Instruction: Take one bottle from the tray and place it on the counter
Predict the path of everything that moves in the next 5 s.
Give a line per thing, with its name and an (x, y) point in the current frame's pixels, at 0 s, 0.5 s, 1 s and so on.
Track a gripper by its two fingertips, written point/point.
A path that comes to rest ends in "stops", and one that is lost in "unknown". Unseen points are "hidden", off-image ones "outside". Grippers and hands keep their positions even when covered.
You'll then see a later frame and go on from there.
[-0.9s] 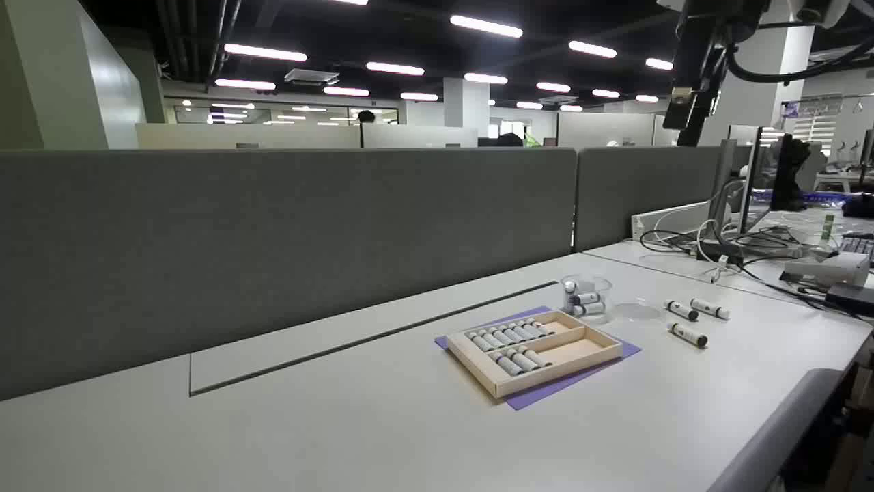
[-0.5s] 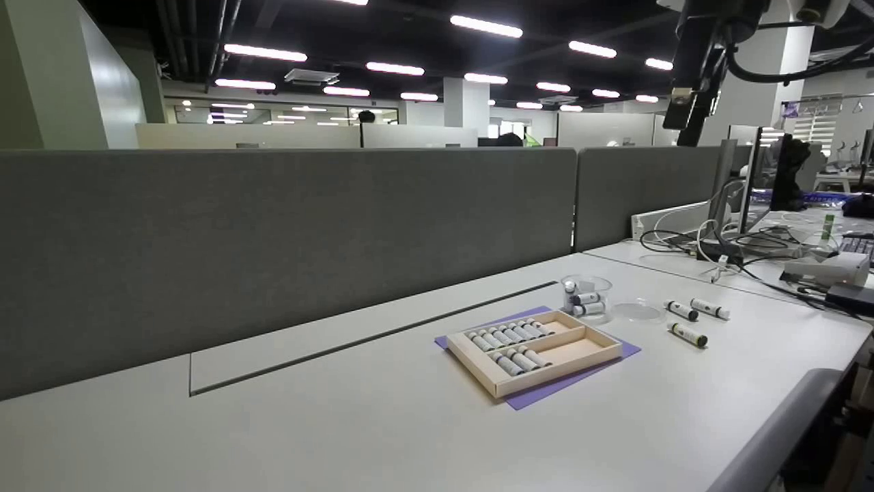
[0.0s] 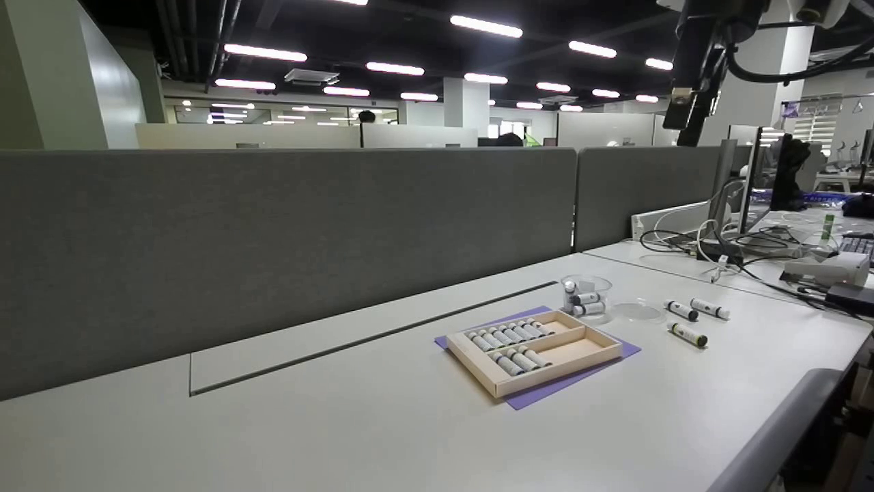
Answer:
gripper: (684, 143)/(675, 128) (653, 164)/(635, 157) (618, 222)/(593, 223) (571, 275)/(545, 280) (563, 288)/(536, 293) (576, 312)/(550, 320) (575, 342)/(549, 352) (563, 346)/(537, 356) (555, 350)/(528, 359) (554, 356)/(527, 365) (549, 363)/(532, 369)

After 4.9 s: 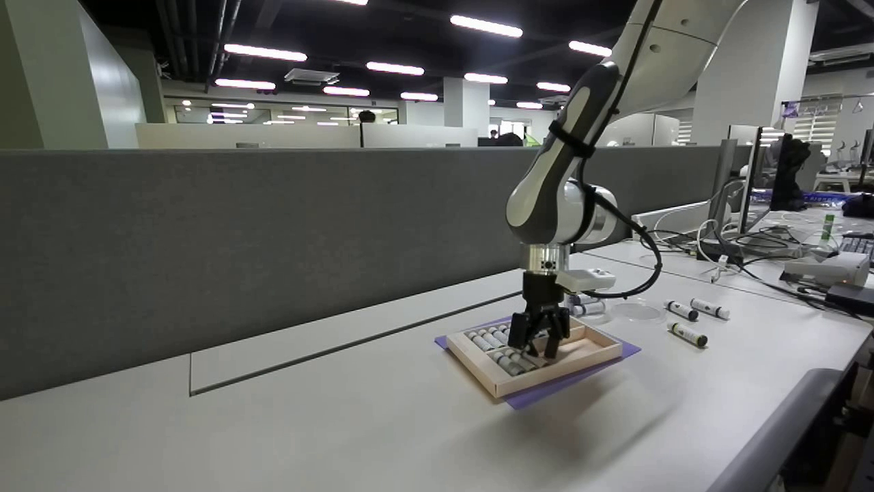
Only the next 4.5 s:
small white-labeled bottle: (534, 357) (534, 357) (537, 357) (547, 345) (558, 329) (599, 316) (650, 302) (661, 312) (666, 325) (670, 338)
gripper: (549, 362)/(532, 369) (551, 360)/(525, 368) (556, 372)/(532, 380) (548, 373)/(540, 376) (550, 351)/(550, 351) (578, 321)/(578, 321) (643, 314)/(643, 314) (665, 341)/(665, 341) (669, 335)/(657, 337) (661, 305)/(632, 309)

